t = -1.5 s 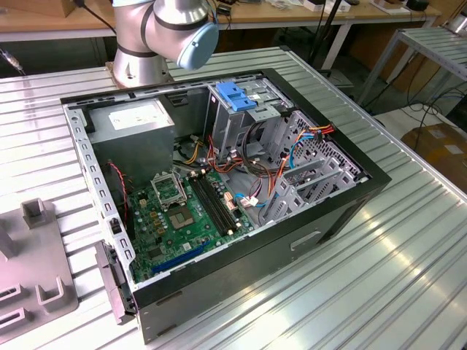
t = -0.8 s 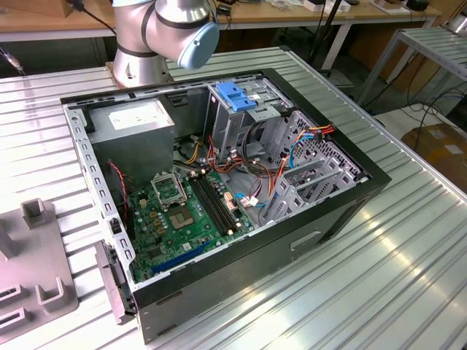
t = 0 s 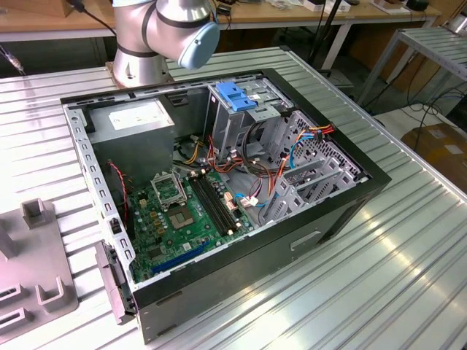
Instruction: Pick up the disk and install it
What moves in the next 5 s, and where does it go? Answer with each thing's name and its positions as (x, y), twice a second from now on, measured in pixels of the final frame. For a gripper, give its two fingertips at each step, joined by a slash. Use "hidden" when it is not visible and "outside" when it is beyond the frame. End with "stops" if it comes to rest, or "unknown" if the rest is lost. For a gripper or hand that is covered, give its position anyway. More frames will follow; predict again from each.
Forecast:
hard disk in blue caddy: hidden hidden hidden hidden hidden hidden hidden (6, 40) (12, 40) (23, 39) (34, 38)

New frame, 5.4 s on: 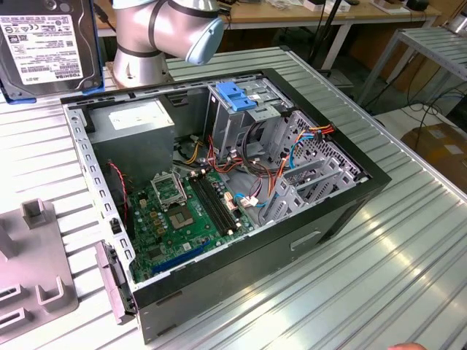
hard disk in blue caddy: (42, 38) (53, 37) (66, 36) (76, 36) (84, 35) (92, 34) (103, 34) (115, 33) (127, 32) (140, 31) (153, 31)

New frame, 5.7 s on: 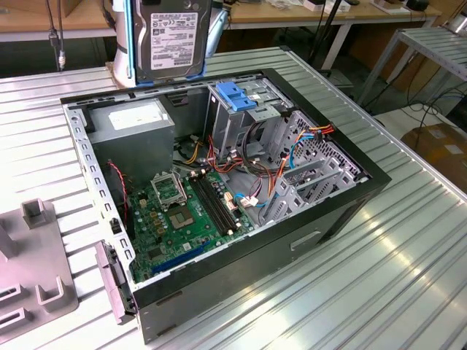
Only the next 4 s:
hard disk in blue caddy: (171, 30) (179, 29) (185, 29) (185, 29) (186, 30) (189, 33) (192, 36) (198, 43) (204, 50)
robot gripper: (154, 3)/(152, 0) (162, 3)/(159, 0) (169, 3)/(166, 0) (169, 3)/(166, 0) (170, 4)/(167, 0) (172, 6)/(169, 2) (175, 10)/(172, 4) (183, 17)/(179, 10) (190, 25)/(185, 17)

